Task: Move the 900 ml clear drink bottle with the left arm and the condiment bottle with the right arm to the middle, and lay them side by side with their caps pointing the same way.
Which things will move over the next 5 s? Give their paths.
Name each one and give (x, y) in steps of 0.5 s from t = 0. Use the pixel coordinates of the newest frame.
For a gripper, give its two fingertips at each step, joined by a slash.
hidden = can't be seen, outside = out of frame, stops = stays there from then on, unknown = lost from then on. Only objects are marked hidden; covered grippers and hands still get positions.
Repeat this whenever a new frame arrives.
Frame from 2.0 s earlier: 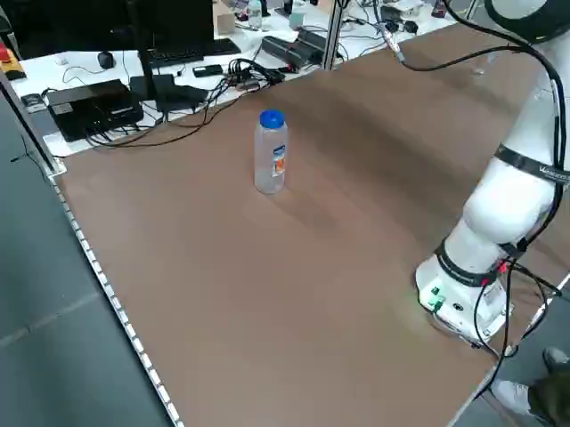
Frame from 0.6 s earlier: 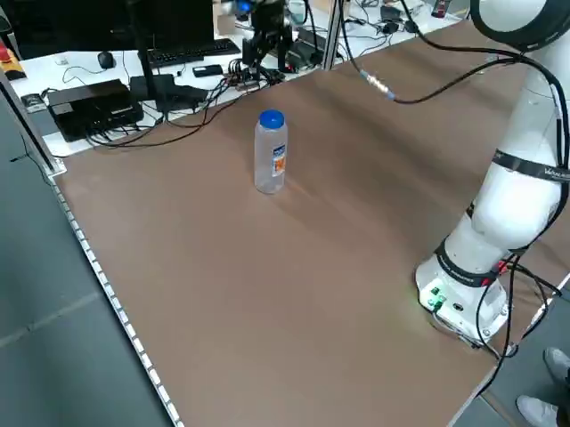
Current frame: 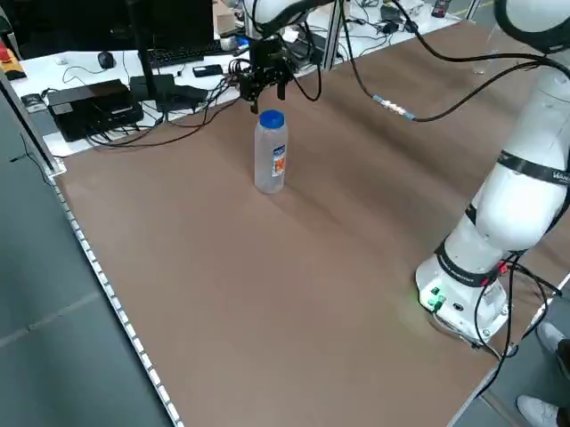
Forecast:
clear drink bottle with blue cap: (271, 152) (271, 152) (271, 152) (271, 152) (271, 152) (271, 152) (271, 152) (270, 151) (269, 149) (273, 144) (300, 126)
slim clear condiment bottle with white cap: (492, 44) (492, 44) (492, 44) (492, 44) (492, 44) (488, 44) (483, 42) (469, 46) (449, 52) (431, 59) (424, 68)
left gripper: (255, 113)/(281, 99) (260, 123)/(287, 108) (260, 125)/(287, 111) (259, 125)/(286, 111) (258, 125)/(285, 112) (259, 126)/(284, 113) (260, 127)/(283, 115) (260, 125)/(282, 114) (261, 122)/(282, 112) (268, 116)/(286, 107) (299, 98)/(310, 89)
right gripper: outside (505, 6)/(525, 8) (504, 10)/(523, 11) (504, 15)/(522, 14) (503, 20)/(520, 17) (499, 19)/(513, 16) (493, 18)/(504, 14) (478, 20)/(488, 17) (458, 24)/(468, 23) (440, 29)/(451, 29) (432, 38)/(443, 39)

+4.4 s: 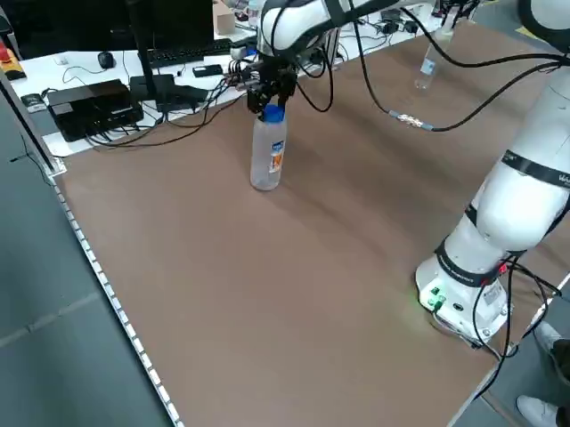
clear drink bottle with blue cap: (268, 148) (295, 130) (321, 112) (348, 93) (359, 95) (369, 96) (377, 98) (380, 100) stops
slim clear condiment bottle with white cap: (433, 57) (425, 66) (417, 76) (410, 85) (409, 86) (408, 87) (408, 87) stops
left gripper: (262, 120)/(281, 110) (293, 102)/(305, 93) (324, 84)/(329, 75) (355, 66)/(353, 57) (366, 68)/(360, 59) (377, 69)/(367, 61) (382, 71)/(370, 63) (380, 74)/(367, 63) (378, 76)/(363, 64) (367, 71)/(355, 57) (357, 66)/(353, 52)
right gripper: (442, 28)/(452, 28) (434, 36)/(444, 37) (426, 45)/(436, 47) (418, 53)/(428, 56) (416, 54)/(427, 57) (415, 55)/(426, 58) (415, 56)/(426, 59) (416, 57)/(428, 59) (417, 57)/(430, 60) (415, 51)/(434, 57) (417, 43)/(440, 51)

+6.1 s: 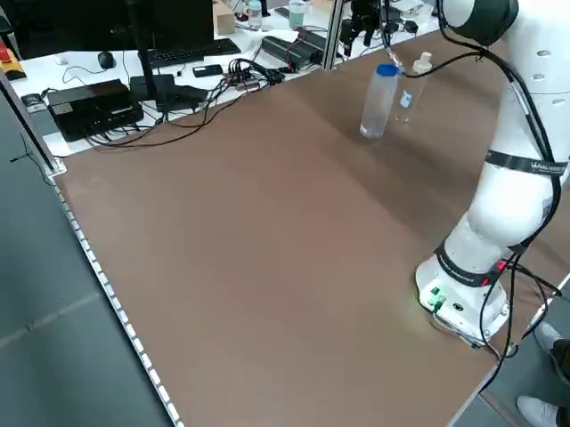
left gripper: (347, 55)/(367, 46) (364, 47)/(387, 40) (371, 52)/(400, 46) (377, 57)/(410, 54) stops
right gripper: (435, 18)/(457, 25) (436, 16)/(452, 37) (437, 29)/(452, 48) (433, 37)/(452, 52) (427, 40)/(448, 53) (422, 42)/(443, 53) (418, 44)/(438, 53) (417, 49)/(437, 57) (417, 53)/(436, 60) (419, 50)/(435, 56) (421, 47)/(434, 51)

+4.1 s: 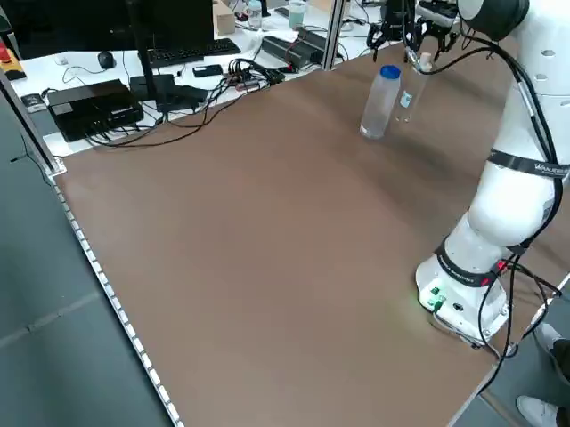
clear drink bottle with blue cap: (380, 102) (380, 102) (380, 102) (380, 102) (380, 102) (380, 101) (378, 99) (377, 96) stops
slim clear condiment bottle with white cap: (412, 88) (414, 84) (415, 80) (417, 77) (420, 75) (422, 75) (424, 78) stops
left gripper: (375, 61)/(410, 59) (376, 60)/(410, 58) (377, 59)/(410, 57) (377, 60)/(411, 59) (377, 66)/(411, 65) (377, 67)/(409, 66) (378, 65)/(405, 65) (379, 62)/(401, 64) (382, 61)/(397, 60) (387, 61)/(392, 54) (386, 63)/(384, 55)
right gripper: (417, 53)/(436, 61) (419, 50)/(435, 55) (422, 46)/(434, 50) (425, 44)/(435, 45) (431, 44)/(437, 38) (434, 46)/(439, 37) (435, 49)/(440, 40) (436, 52)/(440, 43) (438, 48)/(443, 39) (441, 38)/(446, 30) outside

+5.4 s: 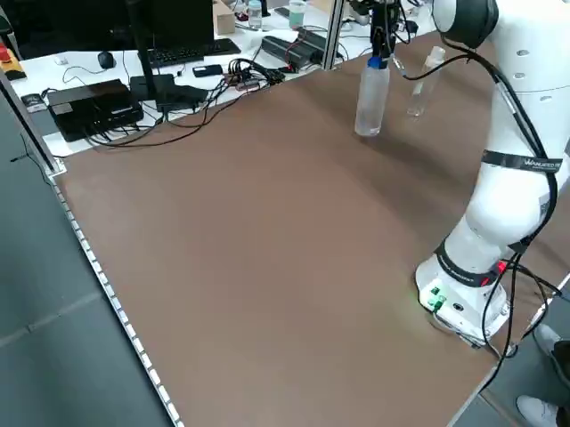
left gripper: (383, 67)/(375, 59) (382, 66)/(373, 57) (381, 64)/(372, 56) (380, 60)/(372, 51) (380, 54)/(373, 43) (380, 48)/(374, 35) (349, 39)/(356, 30) (324, 31)/(343, 25) (320, 27)/(342, 22) (315, 22)/(341, 18) (313, 20)/(340, 16)

